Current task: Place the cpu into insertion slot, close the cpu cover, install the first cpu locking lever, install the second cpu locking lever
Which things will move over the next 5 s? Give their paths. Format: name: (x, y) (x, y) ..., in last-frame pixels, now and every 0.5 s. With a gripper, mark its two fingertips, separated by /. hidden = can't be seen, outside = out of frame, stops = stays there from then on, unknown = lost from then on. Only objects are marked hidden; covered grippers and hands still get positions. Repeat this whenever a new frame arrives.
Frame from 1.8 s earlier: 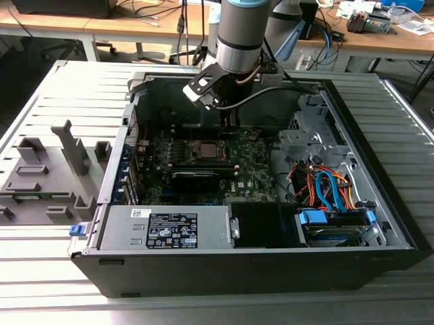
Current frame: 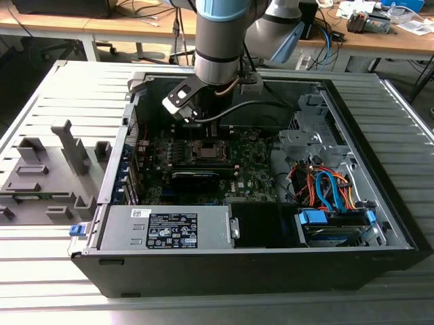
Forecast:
first metal CPU locking lever: (214, 150) (212, 152) (210, 154) stops
gripper: (208, 147)/(208, 147) (205, 150)/(205, 150) (203, 151)/(203, 151) (201, 153)/(201, 153) (201, 154)/(201, 154) (200, 156)/(200, 156) (201, 151)/(201, 151) (201, 146)/(201, 145) (207, 146)/(206, 145) (209, 145)/(209, 144) (211, 143)/(211, 143)

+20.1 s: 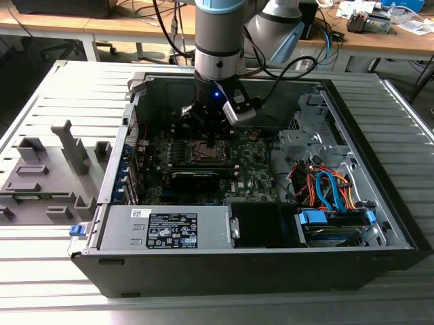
gripper: (211, 145)/(211, 145) (207, 145)/(207, 145) (203, 145)/(203, 145) (200, 143)/(200, 143) (198, 140)/(197, 140) (191, 139)/(191, 139) (186, 136)/(186, 136) (184, 133)/(184, 133) (183, 130)/(183, 130) (183, 128)/(183, 128) (183, 126)/(183, 126)

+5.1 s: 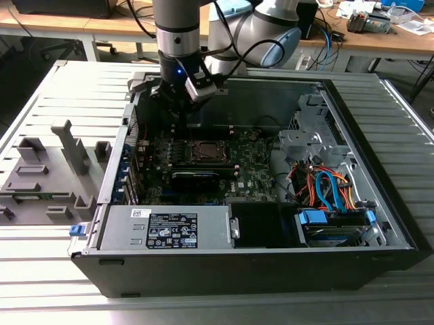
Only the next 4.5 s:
second metal CPU locking lever: (191, 131) (192, 131) (199, 133) (204, 134) stops
gripper: (183, 126)/(183, 126) (188, 125)/(187, 125) (193, 125)/(193, 125) (194, 127)/(194, 127) (195, 129)/(194, 129) (195, 131)/(195, 131) (195, 132)/(195, 132) stops

